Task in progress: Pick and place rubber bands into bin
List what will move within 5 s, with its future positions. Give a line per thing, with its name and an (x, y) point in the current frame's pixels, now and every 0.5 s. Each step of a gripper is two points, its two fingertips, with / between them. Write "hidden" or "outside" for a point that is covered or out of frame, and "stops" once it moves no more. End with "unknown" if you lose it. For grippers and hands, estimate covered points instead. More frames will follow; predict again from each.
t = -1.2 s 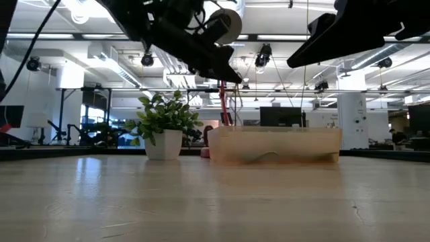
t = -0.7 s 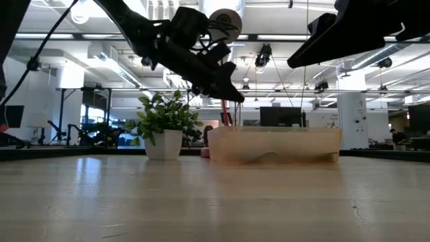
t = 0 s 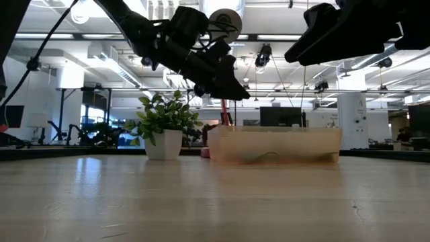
robot's left gripper: (243, 98)/(248, 97) (224, 48)/(226, 45) (185, 37)/(183, 34) (164, 42)/(159, 39) (132, 48)/(125, 43) (122, 48)/(112, 44) (114, 41)/(103, 37) (103, 40)/(90, 36) (105, 52)/(92, 49) (103, 58)/(89, 56) (104, 62)/(92, 59)
robot's right gripper: (298, 63)/(286, 61) (301, 29)/(292, 31) (335, 14)/(322, 23) (331, 45)/(318, 54) (328, 51)/(317, 58) (333, 56)/(324, 62) (345, 51)/(334, 57) (345, 53)/(335, 59) (345, 54)/(334, 60) (343, 65)/(333, 70) (341, 64)/(332, 69)

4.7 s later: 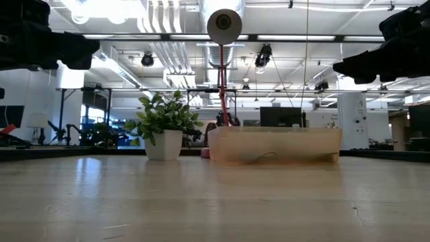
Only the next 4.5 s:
robot's left gripper: (101, 55)/(87, 53) (106, 64)/(94, 61) (106, 69)/(94, 66) (107, 75)/(95, 73) (107, 80)/(95, 79) stops

